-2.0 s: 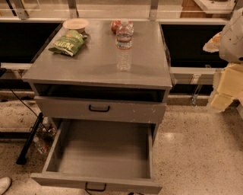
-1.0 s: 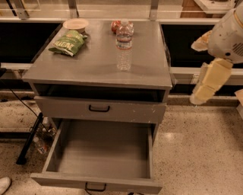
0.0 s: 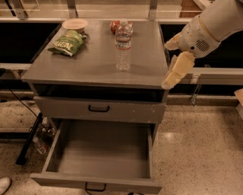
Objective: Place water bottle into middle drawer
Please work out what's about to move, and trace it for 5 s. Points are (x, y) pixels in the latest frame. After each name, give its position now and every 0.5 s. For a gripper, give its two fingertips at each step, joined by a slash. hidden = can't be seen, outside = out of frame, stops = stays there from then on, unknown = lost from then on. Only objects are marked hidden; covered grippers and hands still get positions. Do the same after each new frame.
robot gripper with yellow fingers: (165, 86)/(166, 46) (160, 83)/(164, 46) (146, 70)/(154, 41) (138, 63)/(146, 37) (130, 59)/(138, 35) (126, 51)/(135, 29) (122, 42)/(132, 23) (119, 46)/(128, 26) (115, 50)/(124, 29) (113, 50)/(121, 31) (112, 50)/(119, 32)

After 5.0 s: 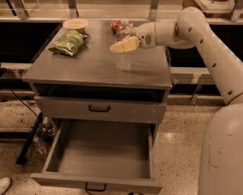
clear plastic water bottle: (124, 45) (123, 45) (123, 46) (125, 43) (129, 35) (142, 29) (156, 32) (152, 55) (150, 59) (156, 58) (170, 60)
robot gripper with yellow fingers: (112, 50)/(119, 32) (112, 46)/(116, 36) (113, 43)/(115, 37) (114, 41)/(117, 34) (118, 33)/(122, 27) (131, 27)/(134, 20) (145, 30)/(148, 22) (141, 53)/(144, 45) (139, 58)/(142, 49) (144, 57)/(148, 47) (158, 60)/(162, 49)

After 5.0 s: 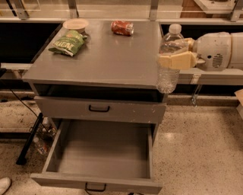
clear plastic water bottle: (170, 60) (165, 79) (155, 87) (156, 91) (156, 95) (154, 106) (150, 115) (147, 119) (147, 120) (146, 122) (146, 126)
robot gripper with yellow fingers: (158, 60)/(162, 49) (153, 78)/(157, 68) (145, 85)/(149, 76) (146, 88)/(150, 79) (146, 91)/(151, 83) (144, 102)/(149, 94) (140, 111)/(145, 103) (138, 115)/(142, 107) (137, 117)/(142, 108) (136, 119)/(141, 111) (136, 123)/(140, 114)

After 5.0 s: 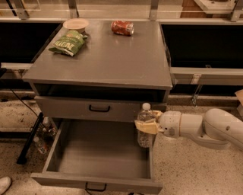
clear plastic water bottle: (146, 126) (145, 129) (145, 129) (144, 132) (142, 137) (138, 140) (133, 144) (131, 142) (127, 140) (127, 142) (127, 144)
robot gripper with yellow fingers: (136, 123)/(140, 114) (135, 126)/(140, 118) (135, 126)/(140, 118) (134, 130)/(139, 121) (132, 136)/(138, 127) (128, 138)/(134, 130) (124, 142)/(129, 133) (122, 140)/(128, 132) (118, 137)/(125, 129) (118, 140)/(125, 131) (118, 142)/(124, 134)

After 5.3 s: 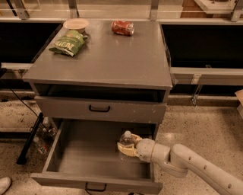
clear plastic water bottle: (126, 146) (124, 146) (122, 147) (122, 149) (121, 150) (121, 150) (121, 149) (121, 147) (120, 148) (118, 150) (116, 152)
robot gripper with yellow fingers: (118, 144)/(124, 135) (115, 143)/(122, 135) (114, 144)/(122, 136) (114, 145)/(121, 138) (113, 146)/(120, 139) (113, 146)/(120, 139) (113, 146)/(120, 138) (113, 145)/(121, 137) (112, 146)/(120, 137) (110, 148)/(118, 139) (108, 150)/(115, 141)

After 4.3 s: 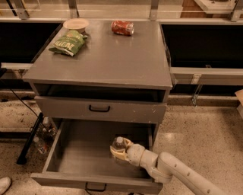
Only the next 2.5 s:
clear plastic water bottle: (119, 149) (117, 151) (116, 152) (116, 152) (116, 152) (114, 152)
robot gripper with yellow fingers: (110, 147)/(119, 138) (109, 149)/(116, 140) (108, 150)/(115, 141) (108, 150)/(115, 141) (107, 151)/(116, 141) (106, 162)/(121, 136)

